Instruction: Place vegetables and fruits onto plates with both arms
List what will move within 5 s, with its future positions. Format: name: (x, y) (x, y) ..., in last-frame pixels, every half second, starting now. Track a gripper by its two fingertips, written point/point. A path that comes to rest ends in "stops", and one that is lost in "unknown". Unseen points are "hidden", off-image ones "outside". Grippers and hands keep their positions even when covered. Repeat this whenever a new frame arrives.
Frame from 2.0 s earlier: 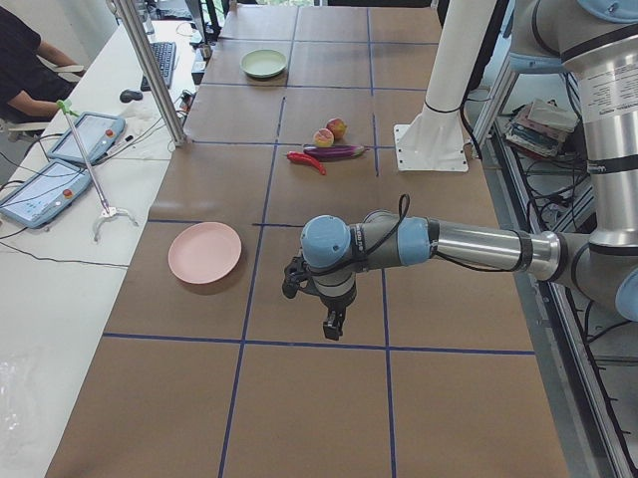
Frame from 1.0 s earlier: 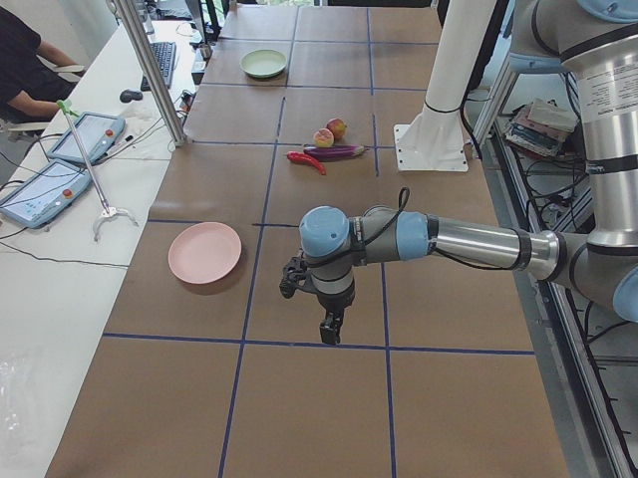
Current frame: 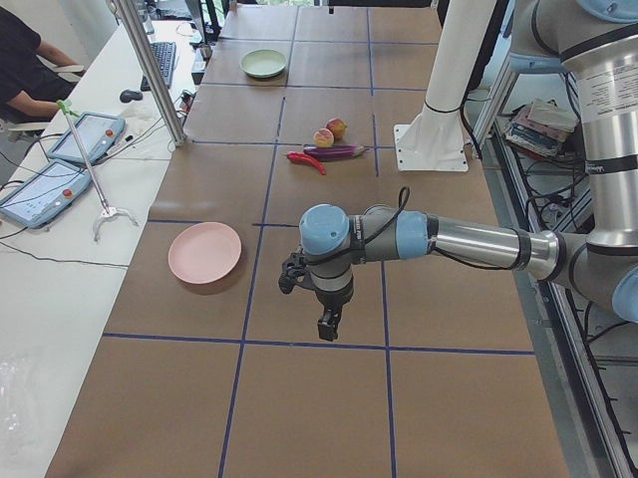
red pomegranate: (336, 128) (336, 128) (336, 128) (336, 128) (336, 128) (336, 128) (335, 128) (324, 114) (312, 96) (281, 65) (273, 61)
robot's left gripper: (333, 336)/(345, 302) (332, 331)/(344, 297) (333, 331)/(344, 297) (333, 332)/(344, 298) (333, 331)/(344, 296) (333, 330)/(344, 296) (333, 330)/(344, 296) (333, 330)/(344, 295) (334, 326)/(344, 292) (326, 318)/(337, 284) (309, 285)/(318, 255)
robot's right gripper: (332, 17)/(331, 10) (324, 47)/(324, 41) (324, 85)/(326, 78) (332, 115)/(330, 104) (335, 126)/(327, 113) (340, 131)/(330, 117) (339, 133)/(330, 120) (331, 123)/(324, 112) (302, 86)/(300, 76) (274, 57)/(276, 46) (264, 54)/(268, 44)

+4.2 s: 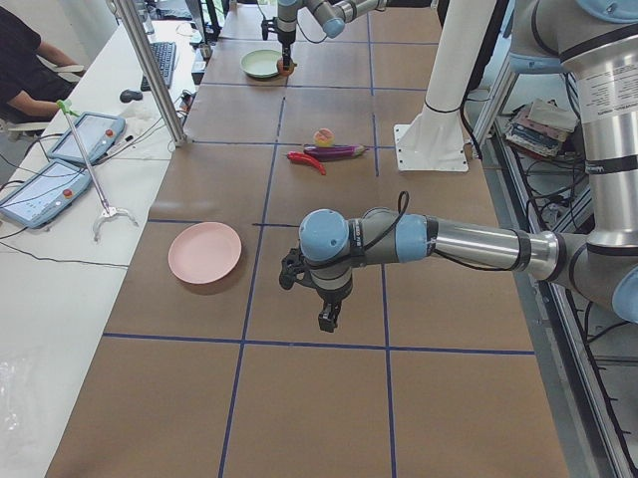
red pomegranate: (285, 67) (277, 63) (269, 59) (262, 56) stops
red chili pepper: (307, 161) hidden hidden hidden hidden hidden (307, 161) (308, 161) (306, 161) (291, 166) (275, 172)
robot's left gripper: (333, 325)/(343, 290) (315, 300)/(325, 268) (305, 272)/(313, 242) (302, 215)/(308, 189) (307, 169)/(315, 148) (304, 156)/(309, 139) (294, 158)/(298, 144) (290, 161)/(293, 148) (289, 165)/(292, 153) (288, 159)/(290, 153) (262, 167)/(264, 160)
robot's right gripper: (287, 71)/(287, 60) (267, 55)/(270, 44) (264, 54)/(267, 43) (265, 47)/(269, 36) (279, 35)/(283, 29) (284, 30)/(289, 26) (286, 31)/(292, 26) (288, 31)/(293, 27) (289, 32)/(294, 28) (289, 33)/(294, 28) (293, 42)/(298, 37)

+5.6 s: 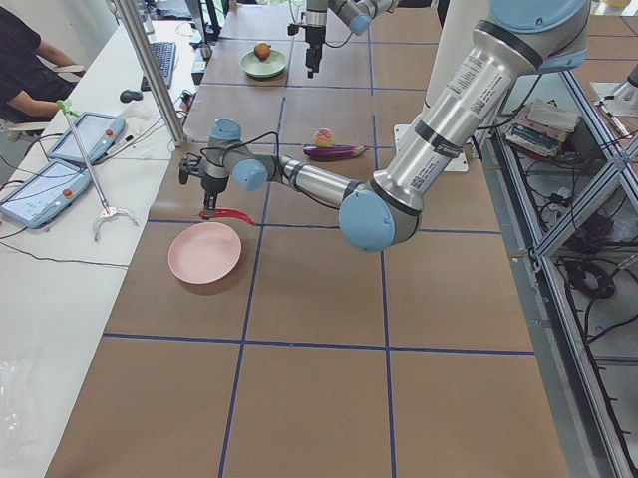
yellow-pink peach: (323, 138) (323, 138) (323, 138) (323, 138) (323, 138) (323, 138) (323, 138) (318, 129) (308, 113) (288, 89) (269, 66)
red chili pepper: (228, 214) (219, 226) (210, 239) (207, 243) stops
robot's left gripper: (206, 220)/(207, 213) (184, 247)/(185, 240) (172, 250)/(174, 229) (173, 242)/(175, 221) (177, 240)/(179, 219) (185, 238)/(185, 217) (187, 236)/(187, 215) (195, 232)/(194, 211) (229, 204)/(226, 184) (272, 173)/(268, 153) (307, 159)/(303, 141)
robot's right gripper: (311, 79)/(316, 74) (326, 104)/(331, 98) (320, 126)/(328, 118) (313, 139)/(323, 130) (313, 140)/(323, 129) (314, 140)/(324, 128) (317, 144)/(327, 131) (315, 142)/(324, 130) (302, 116)/(311, 107) (277, 80)/(283, 70) (258, 61)/(263, 50)

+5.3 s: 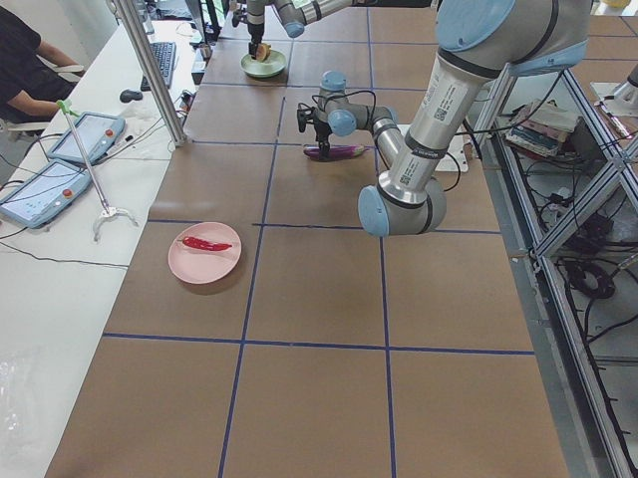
purple eggplant: (334, 151) (326, 149) (319, 147) (308, 146) (255, 174) (224, 212) (219, 234) (214, 255) stops
robot's left gripper: (320, 161)/(318, 143) (328, 162)/(326, 146) (328, 160)/(327, 150) (301, 152)/(300, 145) (251, 177)/(250, 170) (205, 230)/(206, 222) (193, 254)/(194, 246) (205, 258)/(208, 247) (204, 257)/(210, 237) (223, 248)/(231, 222) (254, 279)/(266, 249)
robot's right gripper: (255, 59)/(261, 48) (254, 59)/(259, 47) (254, 59)/(258, 48) (261, 54)/(266, 44) (286, 42)/(289, 34) (300, 37)/(303, 30) (305, 41)/(308, 33) (306, 42)/(309, 34) (307, 42)/(310, 35) (306, 29)/(309, 21) (318, 0)/outside

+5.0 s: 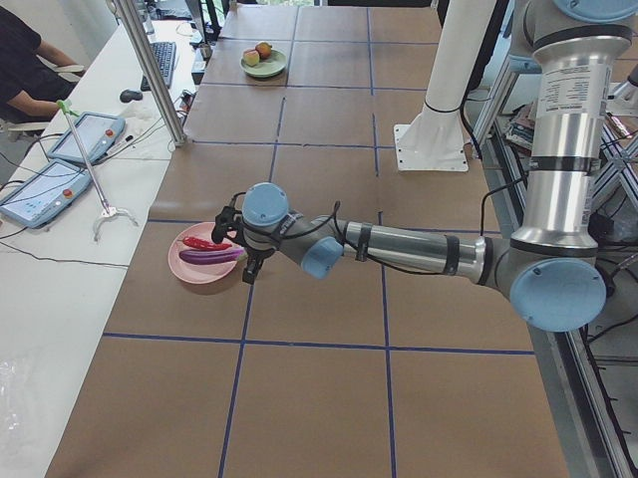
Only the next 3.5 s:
robot's left gripper: (252, 276)/(264, 246) (294, 316)/(306, 282) (329, 334)/(340, 298) (341, 333)/(353, 298) (346, 336)/(358, 300) stops
robot's right gripper: (317, 1)/outside outside outside outside stops

